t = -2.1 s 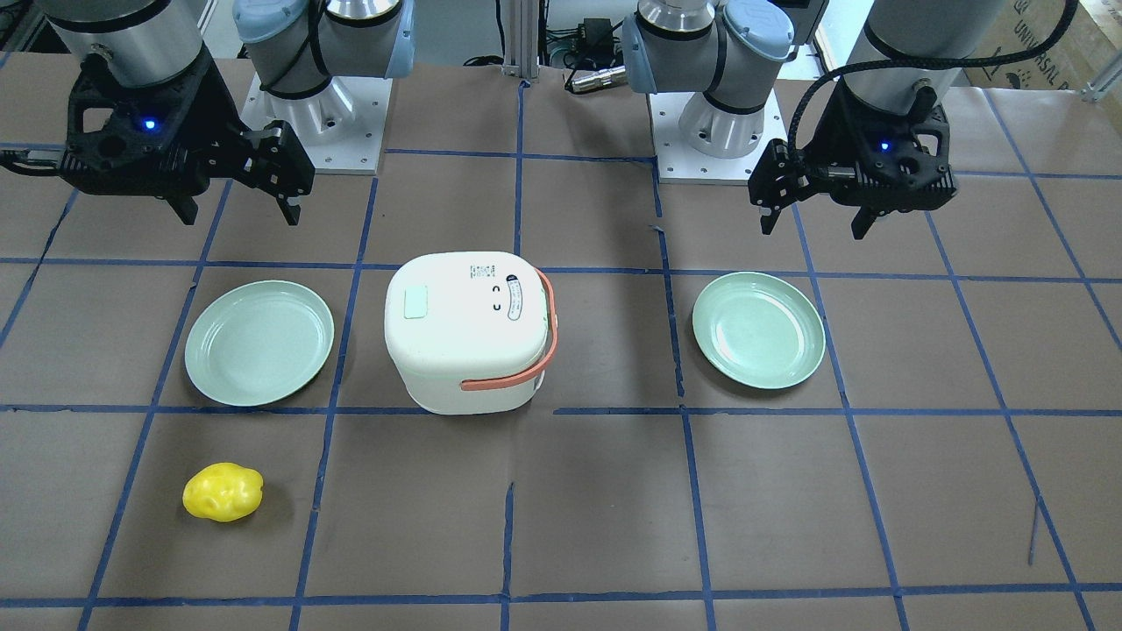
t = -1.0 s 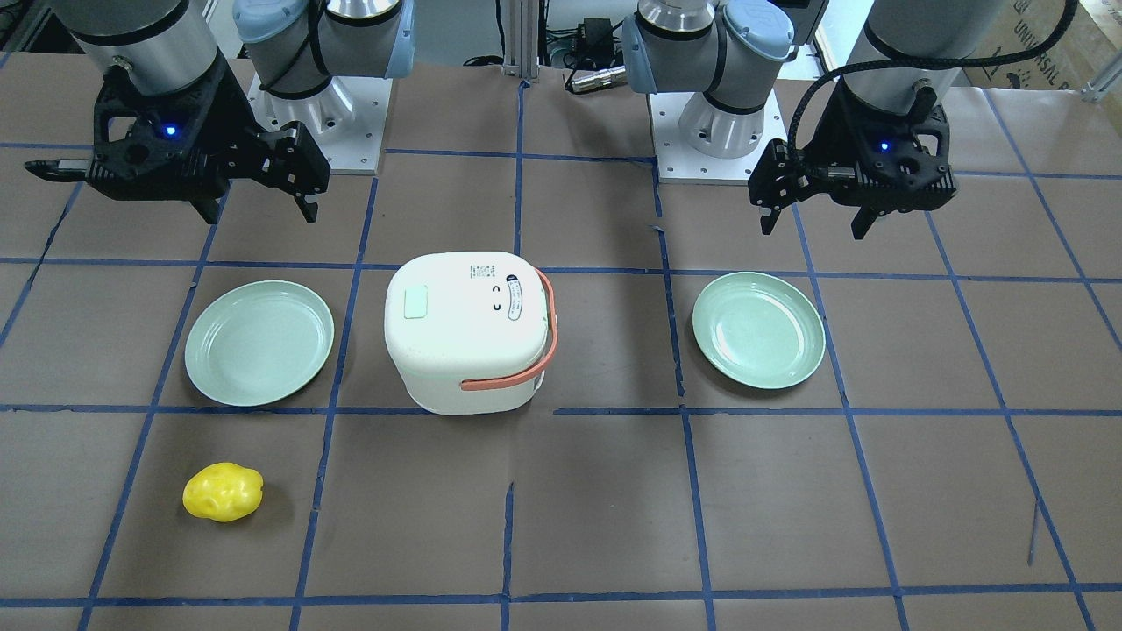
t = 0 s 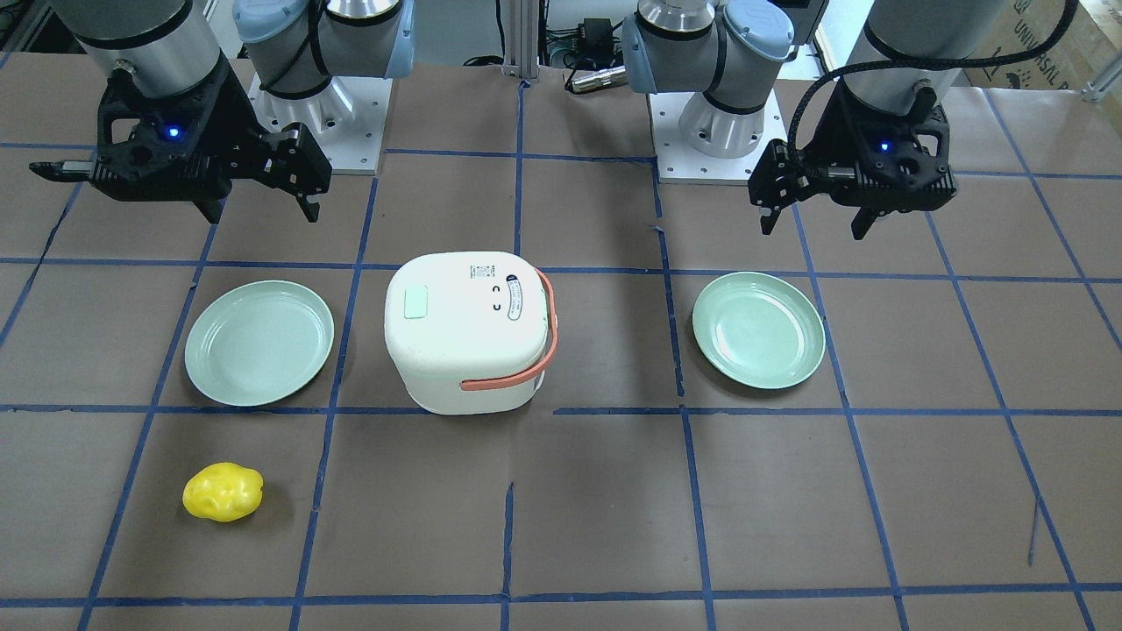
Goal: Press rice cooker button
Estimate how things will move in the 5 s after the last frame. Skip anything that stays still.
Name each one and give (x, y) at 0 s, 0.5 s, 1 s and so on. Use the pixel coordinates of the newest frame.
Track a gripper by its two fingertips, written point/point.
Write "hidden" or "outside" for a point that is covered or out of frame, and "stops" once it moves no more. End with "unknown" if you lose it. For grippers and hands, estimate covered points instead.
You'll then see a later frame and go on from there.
robot's right gripper: (320, 217)/(231, 218) (320, 217)/(230, 217) (319, 218)/(229, 218) (320, 218)/(234, 218) (311, 225)/(296, 225) (378, 246)/(377, 246) (412, 284)/(412, 284) (417, 294)/(417, 294) stops

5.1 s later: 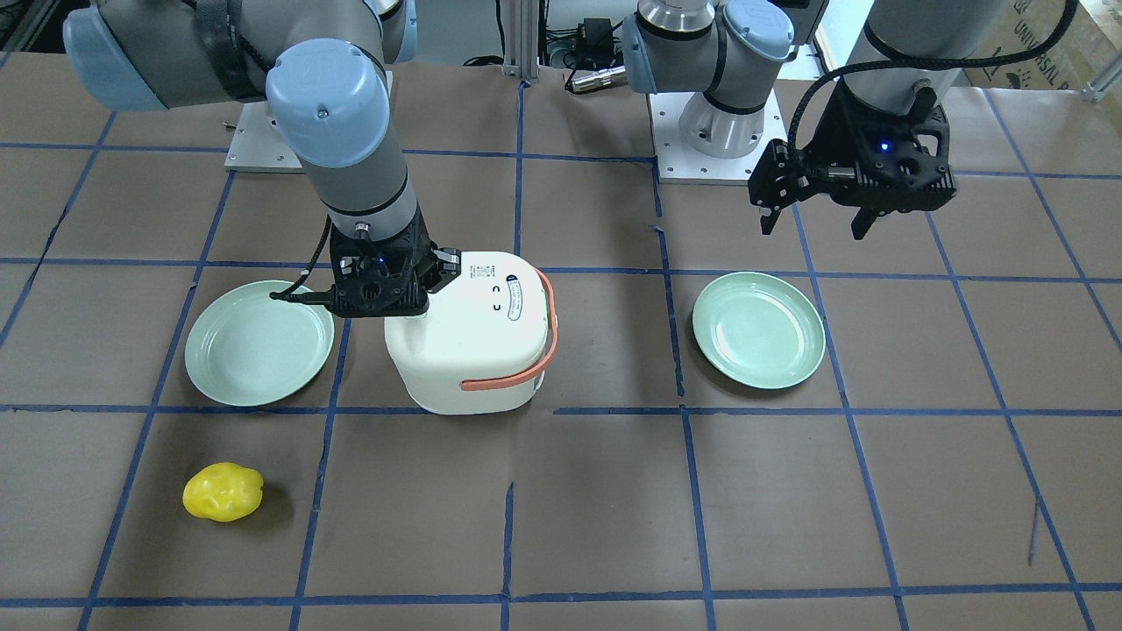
robot's right gripper: (421, 302)/(420, 302) (422, 307)/(422, 307) (421, 306)/(421, 306) (421, 303)/(421, 303) (412, 281)/(406, 282) (379, 249)/(345, 250) (298, 194)/(199, 197) (286, 210)/(190, 208) (289, 223)/(195, 218) (300, 217)/(206, 212) (299, 214)/(206, 209)

